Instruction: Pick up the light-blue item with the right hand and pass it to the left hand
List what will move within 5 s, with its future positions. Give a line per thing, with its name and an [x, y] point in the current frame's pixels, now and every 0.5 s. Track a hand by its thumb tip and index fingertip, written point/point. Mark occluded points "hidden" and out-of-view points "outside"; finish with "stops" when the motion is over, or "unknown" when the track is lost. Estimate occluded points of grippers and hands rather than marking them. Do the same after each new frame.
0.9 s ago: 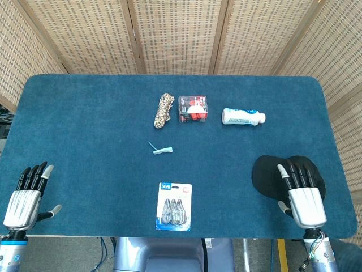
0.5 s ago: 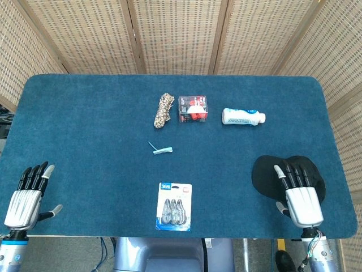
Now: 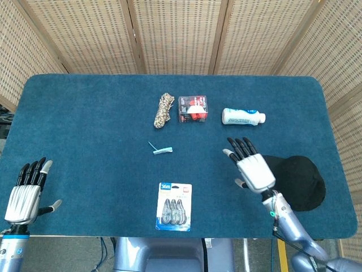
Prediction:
light-blue thin strip: [153, 146] [153, 146] [153, 146] [153, 146] [151, 150] [148, 150] [149, 151] [148, 152] [150, 153] [152, 150] [151, 150]
left robot hand: [61, 201]/[51, 162] [58, 195]/[46, 155] [55, 194]/[41, 154] [53, 193]/[40, 154] [54, 193]/[41, 154] [65, 171]/[57, 132] [104, 151]/[107, 126] [136, 149]/[137, 138] [144, 150]/[145, 144] stops
right robot hand: [236, 181]/[224, 150] [185, 161]/[173, 139] [175, 156]/[167, 142] [170, 153]/[165, 144] [168, 152]/[164, 146] [166, 149]/[163, 144] [168, 151]/[164, 146] [167, 152]/[163, 147] [169, 150]/[166, 146] stops

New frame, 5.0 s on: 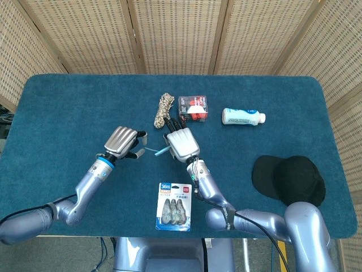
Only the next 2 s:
light-blue thick stick: [163, 150] [165, 150] [166, 149] [172, 147] [183, 144]
light-blue thin strip: [151, 150] [152, 150] [153, 148] [141, 145] [104, 137]
left robot hand: [144, 150]/[145, 144] [148, 151]/[149, 146] [150, 150]/[151, 146] [138, 147]/[138, 143] [100, 139]/[100, 135]
right robot hand: [171, 149]/[168, 144] [172, 148]/[169, 144] [173, 147]/[170, 143] [179, 146]/[176, 142] [189, 143]/[187, 139]

